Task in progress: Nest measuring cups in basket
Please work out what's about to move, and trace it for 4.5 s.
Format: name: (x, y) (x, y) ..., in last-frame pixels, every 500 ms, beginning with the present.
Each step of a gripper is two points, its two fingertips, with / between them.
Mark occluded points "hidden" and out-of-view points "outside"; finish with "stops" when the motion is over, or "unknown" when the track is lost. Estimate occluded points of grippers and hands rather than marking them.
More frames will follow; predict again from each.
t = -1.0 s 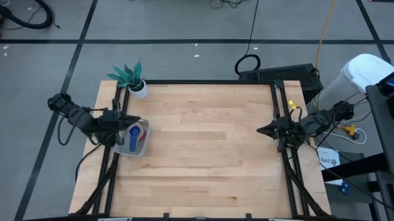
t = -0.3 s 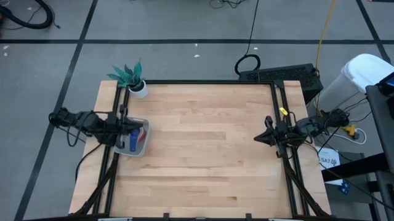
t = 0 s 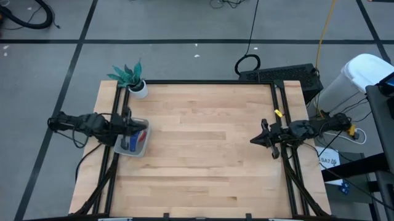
robot's left gripper: (147, 127)/(147, 127) (153, 129)/(153, 129) (153, 124)/(153, 124) stops
robot's right gripper: (252, 141)/(252, 141) (250, 140)/(250, 140) (248, 139)/(248, 139) (245, 138)/(245, 138) (245, 135)/(245, 135) stops

